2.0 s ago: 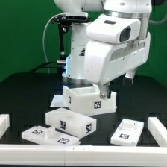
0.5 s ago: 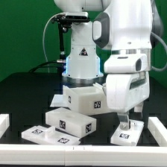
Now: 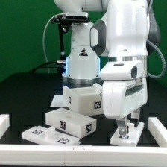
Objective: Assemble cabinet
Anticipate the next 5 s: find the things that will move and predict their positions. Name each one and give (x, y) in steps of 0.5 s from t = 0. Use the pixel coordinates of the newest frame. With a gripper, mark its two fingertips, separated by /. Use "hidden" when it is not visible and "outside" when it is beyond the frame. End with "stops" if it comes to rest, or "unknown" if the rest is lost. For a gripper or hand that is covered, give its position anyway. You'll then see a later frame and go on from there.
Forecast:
white cabinet door with handle: (128, 132) (127, 134) (128, 110) (128, 111) (133, 105) (133, 104) (134, 104) (138, 109) (140, 112) stops
gripper: (124, 135)/(134, 126) (128, 131)/(132, 128) (131, 104)/(132, 104) (132, 105)/(132, 104) (136, 100)/(137, 99) (135, 97)/(135, 97) (140, 98)/(140, 98) (144, 101)/(144, 100) (131, 97)/(132, 92) (124, 94)/(127, 87) (101, 93)/(113, 87)

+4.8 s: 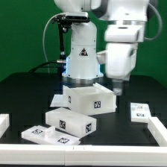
white cabinet top block: (71, 122) (71, 122) (71, 122) (71, 122) (72, 122) (59, 115) (51, 111) (46, 111) (41, 111) stops
gripper: (116, 95)/(122, 88) (101, 94)/(114, 87) (73, 107)/(93, 97) (66, 116)/(88, 104) (67, 129)/(90, 117) (69, 126)/(84, 119) (46, 114)/(63, 107) (38, 114)/(55, 107) (33, 115)/(53, 108) (37, 100)/(64, 92) (47, 95)/(73, 88)

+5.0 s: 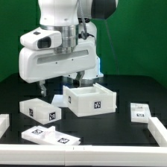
white open cabinet body: (89, 100) (89, 100) (89, 100) (89, 100) (89, 100) (90, 100) (90, 102) (92, 104) (97, 111) (106, 122) (108, 125)
gripper: (47, 95)/(73, 88) (48, 90)/(79, 87) (49, 89)/(81, 88) (73, 89)/(99, 94) (86, 91)/(103, 98) (90, 96)/(104, 103) (96, 99)/(98, 100) (88, 99)/(90, 100) (94, 100)/(95, 101) (108, 119)/(110, 120) (107, 119)/(109, 120)

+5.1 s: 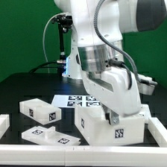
white open cabinet body: (109, 126) (127, 133) (128, 133) (130, 133) (130, 133) (130, 133) (130, 133) (131, 133) (134, 134) stops
gripper: (109, 121)/(111, 122) (127, 131)/(129, 133) (130, 131)/(131, 133) (128, 130)/(133, 135) (123, 124)/(139, 142) (123, 124)/(139, 142) (128, 130)/(133, 136) (129, 132)/(131, 134) (131, 134)/(132, 136) (130, 132)/(133, 138) (102, 112)/(115, 124)

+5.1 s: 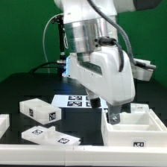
white cabinet door with handle: (51, 137) (51, 137) (51, 137) (51, 137) (51, 137) (51, 136) (53, 133) (59, 119) (70, 106) (94, 102) (116, 97)
gripper: (96, 109)/(112, 122) (89, 111)/(110, 123) (64, 116)/(91, 126) (44, 118)/(73, 125) (33, 131)/(61, 139) (39, 134)/(53, 138) (46, 129)/(48, 130) (50, 105)/(52, 106) (65, 99)/(66, 99) (91, 95)/(92, 96) (110, 89)/(111, 90)

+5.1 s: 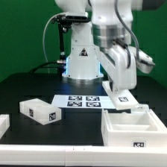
white cabinet door with handle: (120, 96) (124, 97) (125, 99) (126, 101) (128, 100) (130, 99) (130, 100) (128, 102) (129, 101) (131, 102) (130, 103)
gripper: (115, 90)/(116, 91) (119, 91)/(119, 92) (120, 94)/(121, 95) (121, 95)/(122, 96) (121, 96)/(121, 97) (125, 94)/(125, 94) (125, 94)/(126, 95) (122, 96)/(123, 97) (123, 96)/(123, 96) (126, 97)/(126, 97) (125, 98)/(126, 99)

